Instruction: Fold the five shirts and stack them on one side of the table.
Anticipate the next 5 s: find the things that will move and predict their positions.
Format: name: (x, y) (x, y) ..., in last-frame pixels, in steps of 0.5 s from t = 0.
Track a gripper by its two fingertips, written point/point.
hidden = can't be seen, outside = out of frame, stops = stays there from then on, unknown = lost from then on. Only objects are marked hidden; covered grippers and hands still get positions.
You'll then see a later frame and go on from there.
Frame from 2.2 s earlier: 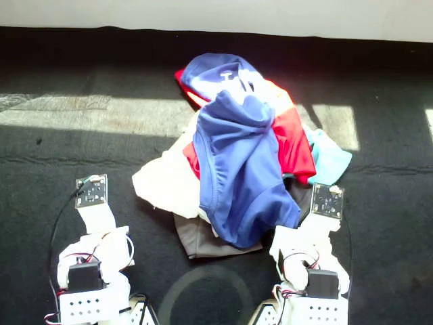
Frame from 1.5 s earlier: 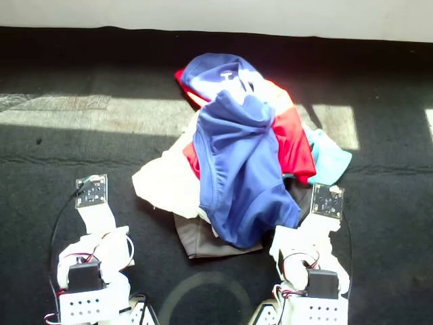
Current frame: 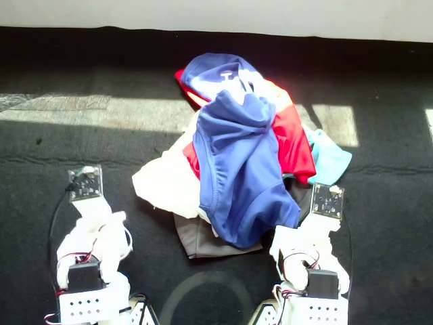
blue shirt: (238, 154) (238, 154) (238, 154) (238, 154) (238, 154) (220, 148) (171, 146) (31, 162) (24, 185) (24, 189) (24, 190)
red shirt: (249, 134) (249, 134) (249, 134) (249, 134) (249, 134) (239, 136) (194, 148) (45, 191) (41, 194) stops
white shirt: (191, 171) (191, 171) (191, 171) (191, 171) (191, 171) (176, 165) (144, 160) (58, 156) (50, 161) stops
gray shirt: (241, 211) (241, 211) (241, 211) (241, 211) (241, 211) (233, 204) (225, 199) (220, 198) stops
turquoise shirt: (279, 153) (279, 153) (279, 153) (279, 153) (279, 153) (271, 152) (262, 150) (250, 150) stops
left gripper: (108, 222)/(115, 222) (103, 191)/(129, 194) (116, 188)/(163, 190) (152, 184)/(205, 186) (181, 180)/(229, 176) (171, 176)/(196, 174) (162, 173)/(169, 172) outside outside (120, 190)/(164, 194) (156, 214)/(170, 217)
right gripper: (298, 249)/(303, 251) (298, 249)/(303, 251) (298, 249)/(303, 251) (298, 247)/(304, 248) (298, 241)/(306, 242) (334, 229)/(374, 246) (359, 216)/(425, 245) (345, 203)/(409, 223) (344, 189)/(407, 198) (306, 169)/(351, 169) (296, 172)/(335, 168)

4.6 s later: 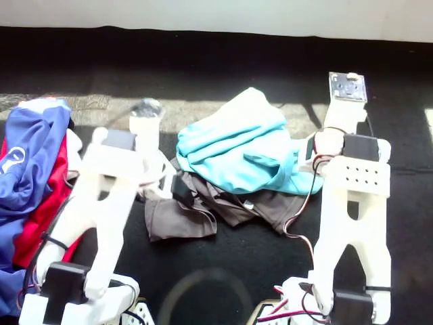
gray shirt: (220, 198) (219, 198) (128, 206) (63, 213) (53, 220) (48, 226) stops
turquoise shirt: (250, 150) (250, 150) (208, 160) (180, 168) (179, 169) (184, 166) (202, 159) (223, 161) (238, 169) (244, 173) (244, 173)
left gripper: (149, 199)/(192, 206) (158, 218)/(164, 219) outside outside outside outside (52, 164)/(97, 160) (132, 146)/(172, 148) (193, 141)/(225, 143) (257, 152)/(282, 159) (280, 155)/(293, 161)
right gripper: (298, 167)/(340, 165) (295, 173)/(334, 169) (276, 171)/(314, 165) (240, 182)/(276, 170) (216, 186)/(242, 173) (228, 160)/(244, 152) (286, 107)/(292, 106) (317, 102)/(324, 103) (357, 128)/(378, 132) (376, 194)/(409, 203) (355, 250)/(394, 259)

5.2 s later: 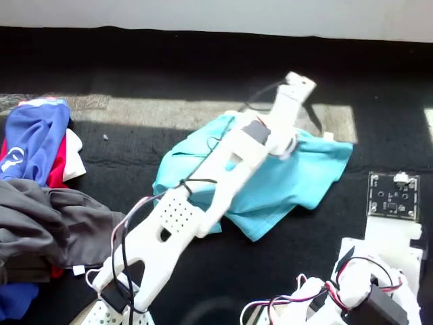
turquoise shirt: (244, 172) (244, 171) (244, 171) (244, 171) (246, 170) (255, 167) (276, 168) (293, 173) stops
left gripper: (279, 154)/(284, 156) (200, 116)/(206, 118) (126, 99)/(133, 100) (7, 112)/(14, 110) outside outside (43, 116)/(50, 114) (116, 115)/(124, 114) (169, 132)/(180, 132) (102, 133)/(126, 132) (76, 134)/(104, 132)
right gripper: (342, 265)/(383, 272) (340, 249)/(380, 253) (268, 217)/(303, 207) (207, 244)/(231, 226) (201, 225)/(212, 218) (242, 205)/(248, 202) (327, 196)/(336, 196) (346, 209)/(362, 209) (280, 216)/(308, 209) (241, 216)/(267, 203) (248, 196)/(258, 191)

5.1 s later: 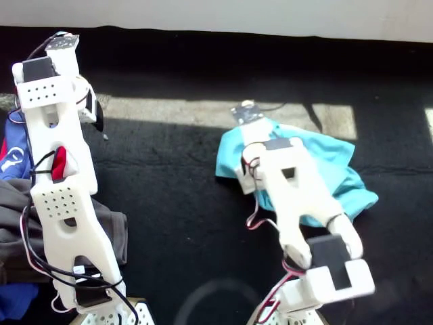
turquoise shirt: (295, 173) (309, 167) (341, 188) (374, 210) (374, 211) (367, 208) (332, 182) (269, 138) (248, 198) (229, 219) (226, 223)
left gripper: (74, 134)/(102, 132) (95, 131)/(122, 130) (174, 145)/(199, 150) (253, 158)/(276, 169) (282, 168)/(299, 178) (299, 177)/(308, 183) (282, 159)/(288, 162) (204, 107)/(210, 109) (161, 195)/(166, 197) (142, 216)/(155, 224) (141, 205)/(157, 215)
right gripper: (252, 191)/(258, 188) (299, 190)/(306, 188) (353, 225)/(358, 227) (406, 261)/(410, 266) (410, 263)/(414, 269) (401, 257)/(405, 262) (375, 229)/(380, 233) (342, 168)/(349, 169) (300, 198)/(306, 196) (295, 242)/(308, 238) (294, 244)/(314, 238)

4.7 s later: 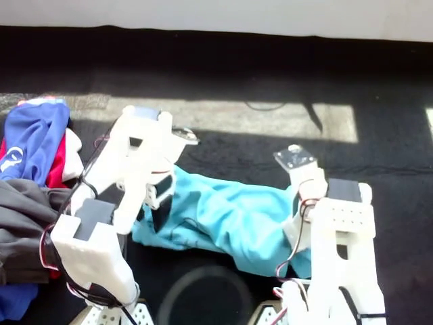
turquoise shirt: (226, 223) (226, 223) (226, 222) (226, 222) (245, 209) (263, 196) (275, 188) (275, 187) (268, 188) (259, 195) (255, 198)
left gripper: (138, 219)/(156, 232) (144, 195)/(158, 204) (150, 171)/(160, 175) (156, 147)/(162, 149) (149, 145)/(155, 147) (143, 144)/(149, 146) (149, 149)/(155, 151) (175, 163)/(180, 165) (172, 170)/(178, 172) (152, 199)/(159, 204) (133, 214)/(146, 220)
right gripper: (294, 255)/(311, 249) (294, 238)/(315, 231) (294, 221)/(319, 213) (298, 215)/(319, 209) (310, 185)/(325, 181) (322, 155)/(331, 154) (331, 139)/(339, 141) (336, 143)/(349, 147) (344, 159)/(364, 164) (326, 193)/(351, 195) (292, 202)/(315, 201)

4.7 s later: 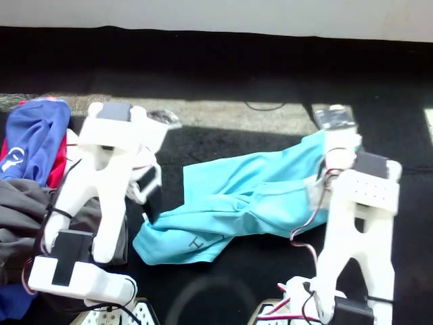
turquoise shirt: (256, 199) (255, 198) (255, 197) (249, 175) (247, 156) (250, 154) (251, 156) (252, 158) (254, 163) (256, 170) (258, 175)
left gripper: (145, 218)/(152, 224) (126, 211)/(142, 217) (106, 203)/(133, 209) (95, 191)/(126, 197) (90, 177)/(122, 184) (87, 172)/(120, 179) (86, 173)/(118, 179) (84, 173)/(117, 179) (108, 190)/(138, 200) (138, 210)/(166, 225) (162, 226)/(187, 245)
right gripper: (311, 210)/(338, 210) (280, 197)/(299, 196) (248, 184)/(259, 182) (238, 145)/(245, 143) (249, 119)/(256, 118) (252, 128)/(259, 126) (246, 147)/(252, 145) (239, 165)/(246, 163) (251, 191)/(263, 185) (267, 217)/(286, 209) (280, 238)/(304, 227)

